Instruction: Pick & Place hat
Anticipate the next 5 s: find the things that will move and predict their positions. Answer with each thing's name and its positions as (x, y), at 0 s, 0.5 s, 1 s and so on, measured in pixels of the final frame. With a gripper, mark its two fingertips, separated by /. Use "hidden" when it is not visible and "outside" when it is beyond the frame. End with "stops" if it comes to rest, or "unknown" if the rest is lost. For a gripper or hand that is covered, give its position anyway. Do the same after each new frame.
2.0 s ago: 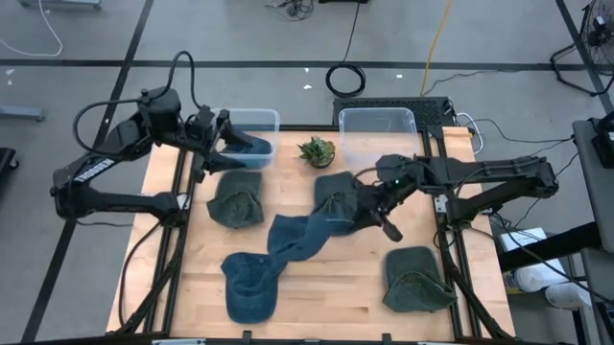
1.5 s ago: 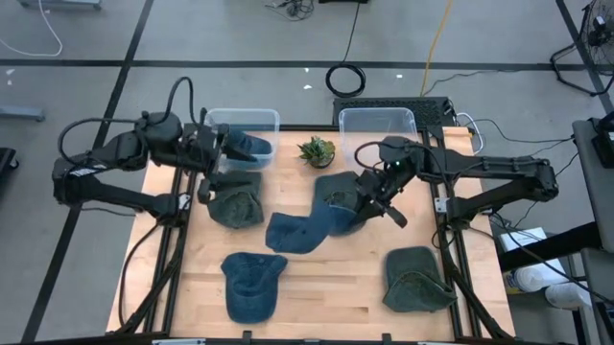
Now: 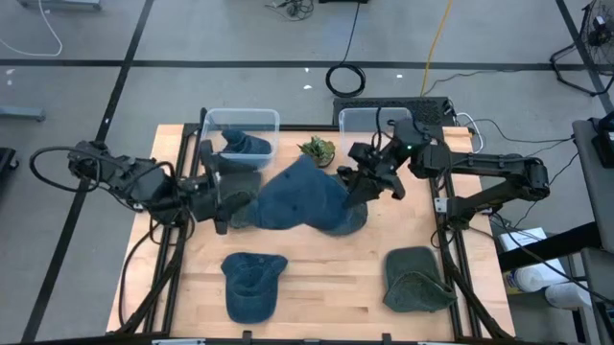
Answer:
blue baseball cap: (302, 196) (301, 192) (302, 190) (303, 190) (303, 190) (303, 189) (303, 188) (293, 186) (276, 183) (255, 182) (257, 170)
robot's left gripper: (258, 168)/(262, 195) (247, 149)/(256, 177) (245, 174)/(243, 202) (272, 186)/(271, 210) (274, 188)/(272, 209) (273, 198)/(272, 200) (274, 189)/(274, 190) (275, 188)/(274, 189) (267, 179)/(266, 180) (259, 169)/(259, 170) (259, 154)/(259, 155)
robot's right gripper: (344, 206)/(344, 206) (343, 201)/(342, 201) (343, 200)/(343, 200) (343, 200)/(343, 200) (343, 200)/(342, 200) (343, 200)/(343, 200) (342, 199)/(342, 199) (336, 193)/(327, 187) (318, 167)/(317, 153) (322, 146)/(329, 134) (328, 151)/(337, 138)

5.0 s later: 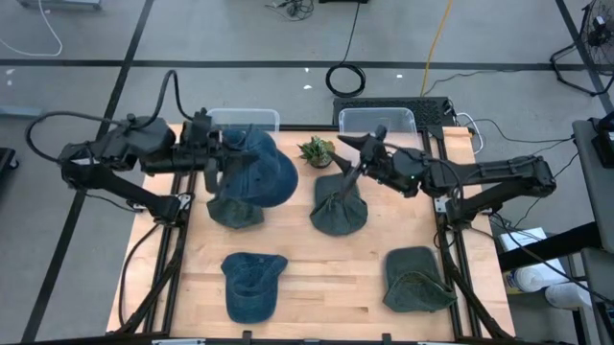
blue baseball cap: (257, 170) (254, 153) (250, 137) (244, 122) (234, 113) (240, 121) (243, 132) (245, 135) stops
robot's left gripper: (259, 154)/(259, 155) (255, 135)/(255, 136) (252, 118)/(252, 118) (239, 95)/(239, 96) (234, 91)/(235, 91) (241, 99)/(241, 99) (243, 112)/(243, 113) (241, 124)/(242, 125) (237, 130)/(238, 130) (229, 136)/(230, 136) (232, 142)/(233, 142)

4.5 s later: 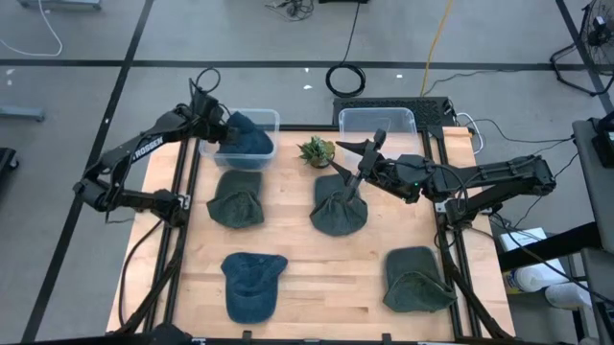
robot's left gripper: (229, 136)/(230, 136) (232, 142)/(233, 142) (227, 137)/(236, 140) (220, 128)/(235, 133) (233, 131)/(243, 135) (244, 129)/(247, 133) (248, 144)/(233, 155) (250, 166)/(237, 173) (251, 209)/(244, 212) (235, 251)/(237, 252) (229, 281)/(235, 285)
robot's right gripper: (327, 159)/(336, 144) (328, 161)/(336, 146) (328, 161)/(336, 146) (328, 161)/(336, 146) (328, 161)/(336, 146) (327, 161)/(336, 146) (323, 177)/(333, 153) (322, 184)/(330, 156) (322, 195)/(328, 166) stops

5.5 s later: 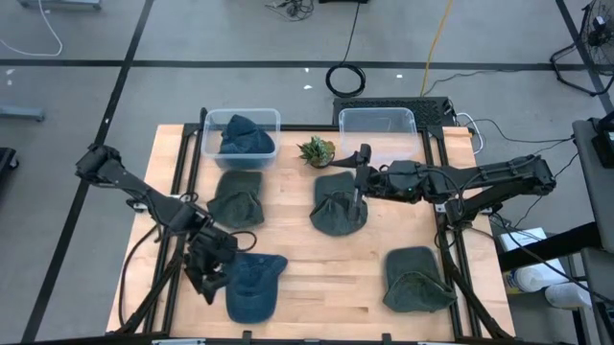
blue baseball cap: (252, 285) (252, 285) (252, 285) (252, 285) (252, 285) (251, 283) (256, 283) (261, 268) (269, 248) (278, 215) (281, 172)
robot's left gripper: (199, 294)/(210, 305) (201, 269)/(210, 280) (219, 243)/(224, 257) (226, 241)/(230, 257) (230, 249)/(231, 266) (229, 256)/(229, 263) (232, 262)/(232, 262) (240, 258)/(240, 258) (248, 246)/(248, 246) (260, 217)/(260, 217) (265, 175)/(265, 175)
robot's right gripper: (322, 193)/(328, 165) (322, 187)/(328, 159) (322, 188)/(328, 160) (322, 188)/(328, 160) (323, 189)/(329, 161) (323, 190)/(329, 162) (323, 190)/(329, 162) (322, 188)/(329, 161) (319, 178)/(328, 158) (320, 196)/(322, 178) (321, 190)/(322, 181)

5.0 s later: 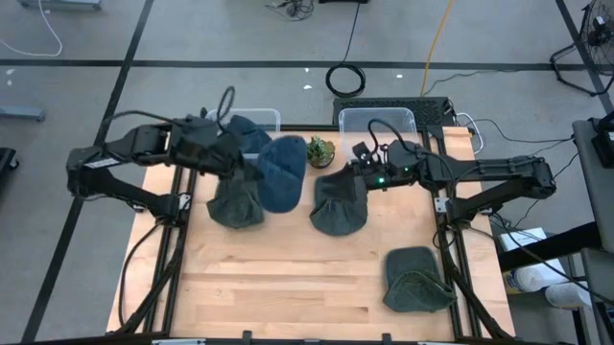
blue baseball cap: (281, 172) (277, 131) (279, 103) (280, 93) (287, 95) (294, 101) (302, 121) (336, 140) (334, 165) (338, 177) (336, 176)
robot's left gripper: (265, 175)/(265, 175) (261, 134)/(261, 134) (261, 103)/(261, 104) (258, 93)/(258, 93) (262, 100)/(262, 100) (264, 106)/(264, 106) (265, 112)/(264, 115) (257, 108)/(258, 115) (280, 145)/(281, 150) (304, 154)/(299, 160) (316, 160)/(311, 166)
robot's right gripper: (321, 190)/(322, 181) (320, 174)/(321, 171) (314, 168)/(311, 166) (300, 164)/(293, 159) (311, 147)/(301, 136) (307, 143)/(305, 140) (310, 153)/(310, 153) (348, 170)/(348, 170) (353, 198)/(353, 198) (361, 211)/(361, 211) (358, 208)/(358, 208)

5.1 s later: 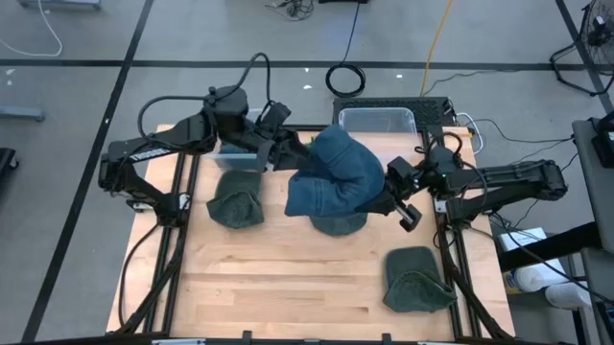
blue baseball cap: (335, 175) (327, 174) (319, 172) (329, 162) (325, 159) (305, 151) (270, 134) (250, 125) (246, 122) (245, 125) (245, 129)
robot's left gripper: (318, 160)/(313, 166) (308, 170)/(297, 172) (298, 176)/(290, 175) (304, 170)/(298, 170) (305, 149)/(305, 149) (297, 127)/(297, 127) (264, 113)/(264, 113) (255, 105)/(255, 105) (251, 100)/(251, 100) (246, 100)/(246, 100) (247, 110)/(247, 110)
robot's right gripper: (355, 208)/(355, 208) (342, 202)/(342, 202) (340, 192)/(340, 192) (350, 186)/(350, 186) (346, 190)/(346, 189) (344, 184)/(340, 173) (345, 177)/(343, 165) (362, 182)/(357, 168) (363, 189)/(358, 176) stops

